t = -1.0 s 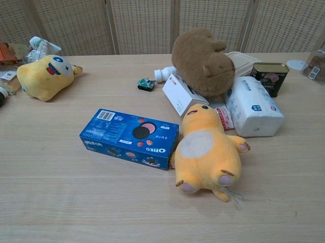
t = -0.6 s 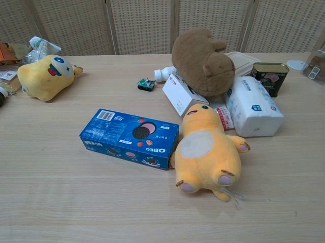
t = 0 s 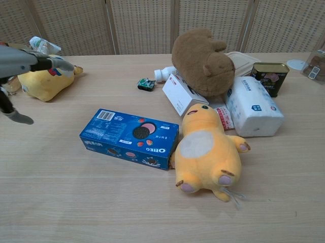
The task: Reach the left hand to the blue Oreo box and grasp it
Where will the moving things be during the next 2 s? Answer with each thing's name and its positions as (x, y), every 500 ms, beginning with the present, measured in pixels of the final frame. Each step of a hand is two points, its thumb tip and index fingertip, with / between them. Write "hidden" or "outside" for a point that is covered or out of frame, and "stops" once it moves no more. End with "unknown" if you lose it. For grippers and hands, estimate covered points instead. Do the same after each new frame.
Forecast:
blue Oreo box: (130, 139) (130, 139) (133, 139) (136, 103) (137, 3)
orange plush toy with white belly: (208, 151) (208, 151) (209, 151) (216, 152) (214, 151)
left robot hand: (32, 122)/(73, 68) (95, 149)/(129, 105) (112, 151)/(141, 114) (116, 119)/(143, 83) (112, 21)/(143, 0)

